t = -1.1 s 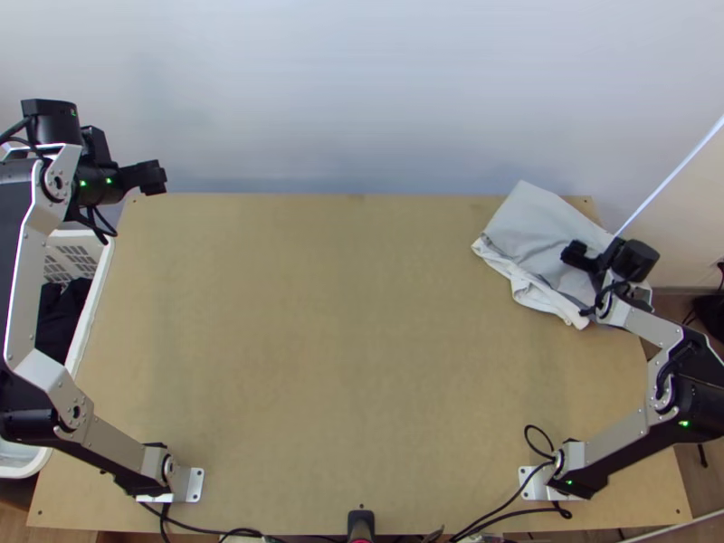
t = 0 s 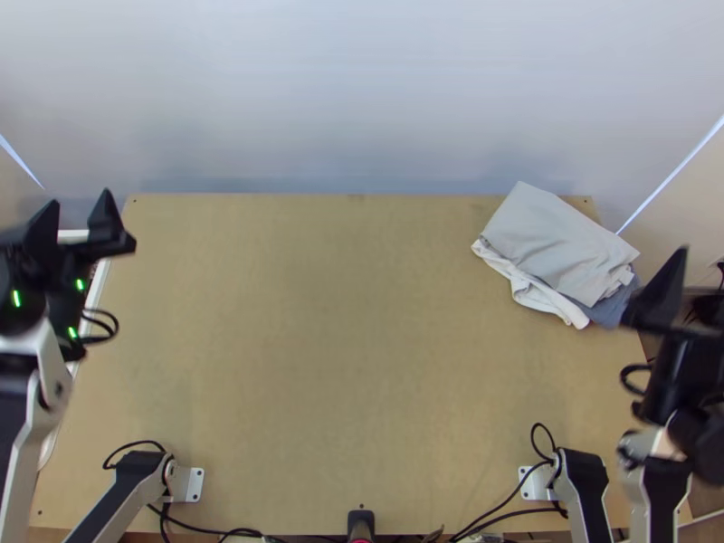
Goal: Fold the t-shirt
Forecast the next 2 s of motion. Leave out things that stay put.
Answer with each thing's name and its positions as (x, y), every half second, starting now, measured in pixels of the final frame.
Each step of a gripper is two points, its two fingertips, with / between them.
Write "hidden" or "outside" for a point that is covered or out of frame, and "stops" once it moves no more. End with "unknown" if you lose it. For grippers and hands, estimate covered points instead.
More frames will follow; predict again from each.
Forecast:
robot's left gripper: (60, 200)/(116, 190) (75, 262)/(136, 260) (120, 310)/(168, 308) (126, 330)/(170, 322) (124, 332)/(167, 324)
robot's right gripper: (678, 243)/outside (602, 307)/(662, 308) (544, 315)/(587, 318) (534, 323)/(573, 327) (534, 323)/(573, 328)

